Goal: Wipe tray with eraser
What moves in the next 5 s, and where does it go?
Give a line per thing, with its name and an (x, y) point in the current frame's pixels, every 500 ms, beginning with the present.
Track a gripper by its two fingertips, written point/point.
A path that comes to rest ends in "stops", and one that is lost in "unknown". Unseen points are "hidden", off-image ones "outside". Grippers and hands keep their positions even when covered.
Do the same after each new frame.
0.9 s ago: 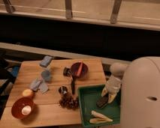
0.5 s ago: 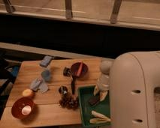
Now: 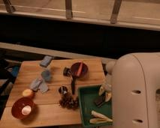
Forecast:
dark eraser: (100, 100) (101, 98) (92, 99) (100, 102) (104, 101) (97, 99) (99, 100) (103, 98) (95, 97) (97, 98) (103, 98)
robot's right gripper: (104, 98)/(105, 99) (106, 96)/(106, 97) (97, 97)/(98, 97) (103, 100)/(104, 101) (110, 100)/(111, 100) (101, 97)/(102, 98) (103, 99)/(104, 100) (108, 96)/(109, 97) (98, 94)/(99, 95) (101, 96)/(102, 97) (107, 97)/(108, 97)

